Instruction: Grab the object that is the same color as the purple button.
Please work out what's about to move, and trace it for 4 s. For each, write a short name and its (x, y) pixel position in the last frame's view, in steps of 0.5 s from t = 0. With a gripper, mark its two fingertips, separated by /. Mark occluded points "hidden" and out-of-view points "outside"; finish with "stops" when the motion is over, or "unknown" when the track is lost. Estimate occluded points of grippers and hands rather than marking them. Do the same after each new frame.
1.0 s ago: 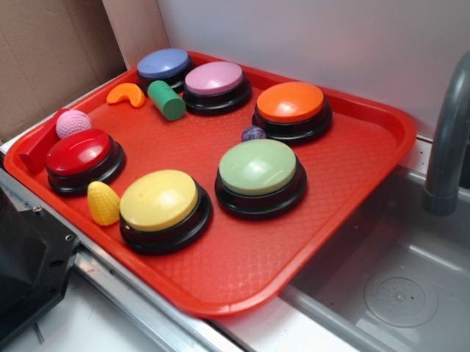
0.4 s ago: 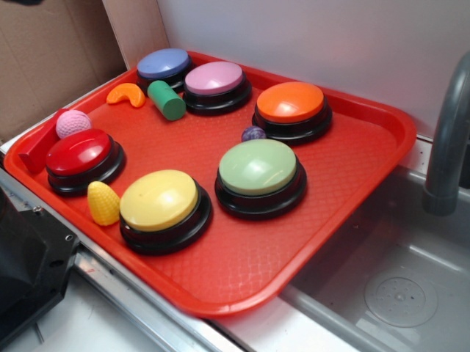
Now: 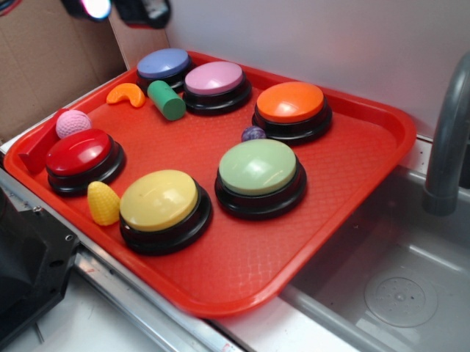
small purple marbled ball: (253, 138) (253, 138) (253, 138) (253, 138) (253, 138) (252, 138) (230, 113) (183, 52) (155, 15)
robot's right gripper: (109, 27)/(155, 30) (210, 72)/(263, 70) (236, 106)/(289, 108) (234, 128)/(286, 134) (233, 136)/(285, 144) (235, 147)/(276, 151) (223, 140)/(256, 145) (189, 71)/(218, 77) (126, 10)/(151, 17)

